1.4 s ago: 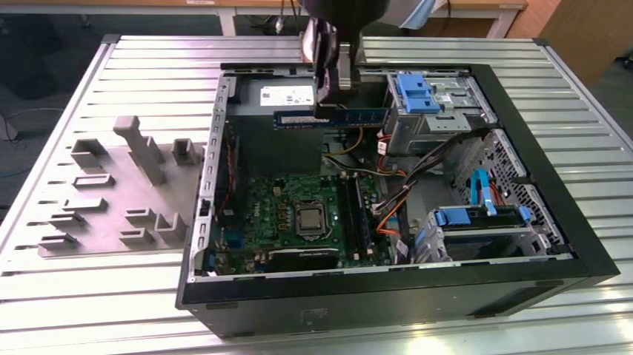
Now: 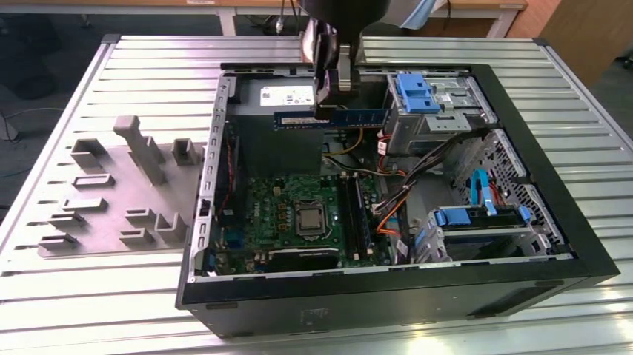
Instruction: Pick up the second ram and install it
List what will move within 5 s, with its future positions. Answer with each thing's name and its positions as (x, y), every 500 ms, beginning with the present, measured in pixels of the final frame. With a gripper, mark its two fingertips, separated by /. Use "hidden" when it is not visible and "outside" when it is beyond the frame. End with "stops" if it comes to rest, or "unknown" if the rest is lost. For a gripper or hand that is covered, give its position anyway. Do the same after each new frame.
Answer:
blue RAM stick: (330, 119) (330, 122) (330, 125) (330, 128) (330, 131) (327, 135) (324, 140) (321, 145) (321, 150) (321, 154) (321, 156)
gripper: (322, 133)/(322, 134) (322, 133)/(322, 134) (322, 135)/(322, 136) (321, 140)/(321, 141) (321, 144)/(321, 146) (320, 148)/(320, 150) (314, 152)/(314, 153) (313, 157)/(313, 158) (313, 162)/(313, 163) (313, 167)/(313, 168) (313, 170)/(313, 172)

